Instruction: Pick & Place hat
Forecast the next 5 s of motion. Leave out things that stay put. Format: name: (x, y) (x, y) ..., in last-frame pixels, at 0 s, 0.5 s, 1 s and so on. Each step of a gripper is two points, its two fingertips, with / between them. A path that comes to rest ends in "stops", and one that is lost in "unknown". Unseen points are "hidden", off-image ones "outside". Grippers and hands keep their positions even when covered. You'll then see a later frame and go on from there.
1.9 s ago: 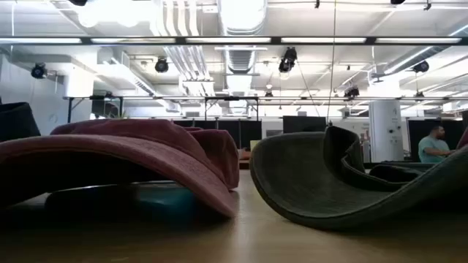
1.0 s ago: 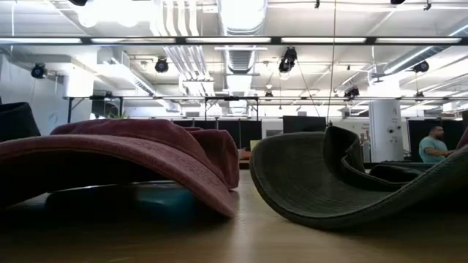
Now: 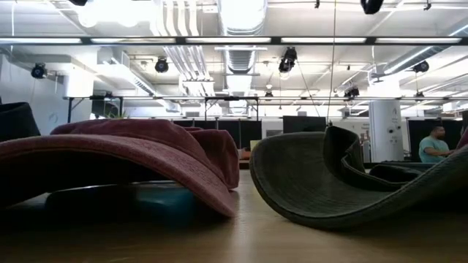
dark green cap: (369, 178) (369, 178) (369, 178) (370, 178) (371, 178) (370, 178) (340, 142) (296, 57) (295, 85) (294, 113) (292, 135)
robot's left gripper: outside outside outside outside outside outside outside outside (169, 2)/(169, 2) outside (191, 14)/(191, 14)
robot's right gripper: outside outside (304, 69)/(308, 89) (314, 105)/(306, 121) (315, 138)/(301, 153) (321, 156)/(312, 166) (285, 113)/(285, 113) (280, 35)/(280, 35) (267, 56)/(267, 56) (268, 83)/(268, 83) (282, 110)/(280, 107)

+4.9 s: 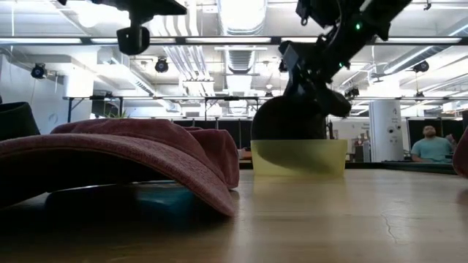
dark green cap: (292, 135) (296, 137) (309, 144) (309, 144) (308, 144) (304, 144) (297, 148) (281, 151) (273, 152) (272, 154) (267, 161)
yellow plastic bin: (298, 158) (298, 158) (298, 158) (298, 158) (298, 158) (298, 158) (298, 158) (283, 158) (272, 158) stops
robot's left gripper: (186, 13)/(186, 13) (207, 28)/(207, 28) (230, 46)/(230, 46) (227, 47)/(227, 47) (197, 60)/(197, 60) (196, 55)/(196, 55) (192, 63)/(192, 63) (192, 65)/(192, 65) (196, 61)/(196, 61) (192, 70)/(192, 70) (194, 67)/(194, 67)
robot's right gripper: (282, 109)/(281, 106) (299, 107)/(295, 99) (331, 93)/(331, 89) (359, 117)/(374, 119) (333, 129)/(347, 138) (328, 121)/(340, 129) (320, 129)/(321, 129) (282, 136)/(286, 138) (270, 119)/(281, 124) (292, 141)/(304, 141) (279, 154)/(289, 153)

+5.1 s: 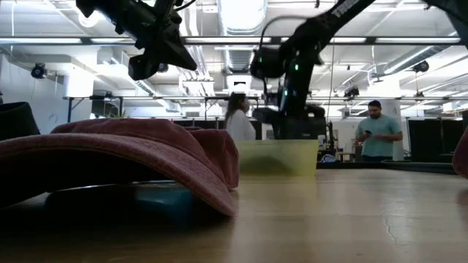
dark green cap: (7, 142) (7, 142) (7, 143) (7, 144) (7, 144) (7, 144) (7, 144) (7, 144) (5, 148) (2, 149) (25, 115)
robot's left gripper: (195, 67)/(195, 67) (188, 71)/(188, 71) (68, 73)/(68, 73) (21, 90)/(23, 86) (11, 99)/(17, 96) (30, 82)/(41, 79) (41, 62)/(57, 56) outside/(11, 101) outside outside outside
robot's right gripper: (279, 144)/(288, 142) (274, 106)/(279, 110) (270, 106)/(273, 115) (274, 107)/(276, 115) (295, 124)/(294, 129) (303, 122)/(299, 128) (320, 95)/(313, 104) (325, 106)/(320, 114) (327, 111)/(322, 118) (329, 114)/(324, 121) (322, 86)/(318, 94)

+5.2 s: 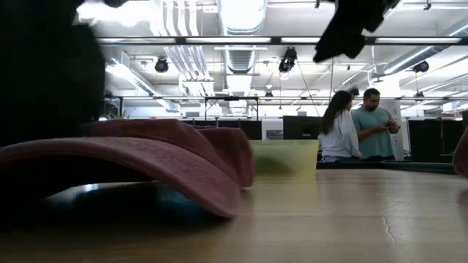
dark green cap: (40, 91) (166, 61) (267, 46) (271, 88) (284, 110) (280, 122) (276, 126) (280, 135) (272, 140) stops
maroon cap: (124, 167) (150, 167) (171, 167) stops
robot's left gripper: (67, 54)/(68, 53) outside (249, 17)/(249, 16) (256, 61)/(256, 61) (271, 90)/(271, 89) (262, 116)/(262, 111) (240, 116)/(244, 109) (261, 131)/(265, 126) (239, 133)/(244, 132) (219, 91)/(222, 85) (128, 80)/(135, 60)
robot's right gripper: (317, 52)/(315, 61) (320, 25)/(320, 33) (338, 28)/(341, 33) (322, 59)/(326, 62) (318, 64)/(322, 67) (318, 65)/(322, 68) (318, 66)/(322, 68) (318, 65)/(322, 68) (318, 66)/(323, 70) (328, 79)/(332, 85) (318, 85)/(319, 95)

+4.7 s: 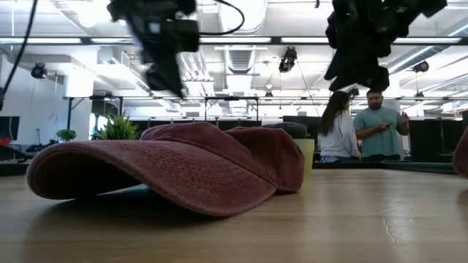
maroon cap: (171, 167) (171, 167) (171, 167) (187, 165) (208, 162) (212, 159) (207, 162) (221, 160) (231, 159) (240, 149) (249, 138)
robot's left gripper: (181, 95)/(181, 86) (111, 46)/(128, 17) (56, 107)/(107, 64) (66, 160)/(106, 128) (93, 171)/(119, 155) (81, 151)/(107, 133) (116, 147)/(138, 130) (136, 166)/(153, 148) (164, 140)/(177, 123) (201, 145)/(212, 128) (219, 119)/(222, 114)
robot's right gripper: (326, 81)/(330, 90) (310, 93)/(310, 104) (259, 114)/(263, 127) (273, 148)/(272, 159) (263, 127)/(261, 142) (265, 133)/(264, 147) (263, 135)/(263, 148) (265, 133)/(265, 148) (267, 135)/(267, 149) (268, 134)/(267, 149) (288, 141)/(283, 154)

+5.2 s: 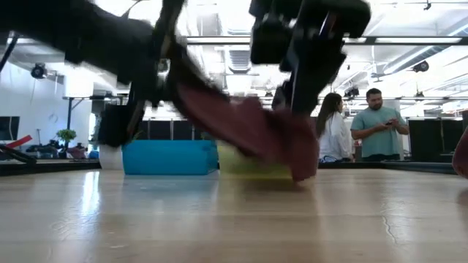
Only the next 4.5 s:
maroon cap: (252, 133) (217, 51) (225, 32) (216, 48) (202, 69) (187, 91) (152, 102) (111, 110) (80, 129) (76, 143)
robot's left gripper: (226, 94)/(226, 93) outside (179, 5)/(178, 5) outside (143, 20)/(142, 21) (103, 36)/(102, 37) (86, 33)/(84, 34) (37, 36)/(35, 37) outside outside
robot's right gripper: (295, 116)/(287, 133) (301, 29)/(302, 38) (305, 49)/(316, 62) (262, 82)/(269, 100) (251, 38)/(254, 52) (160, 101)/(164, 112) (120, 122)/(125, 134) (142, 95)/(145, 106) (163, 167)/(167, 171) (202, 99)/(205, 105)

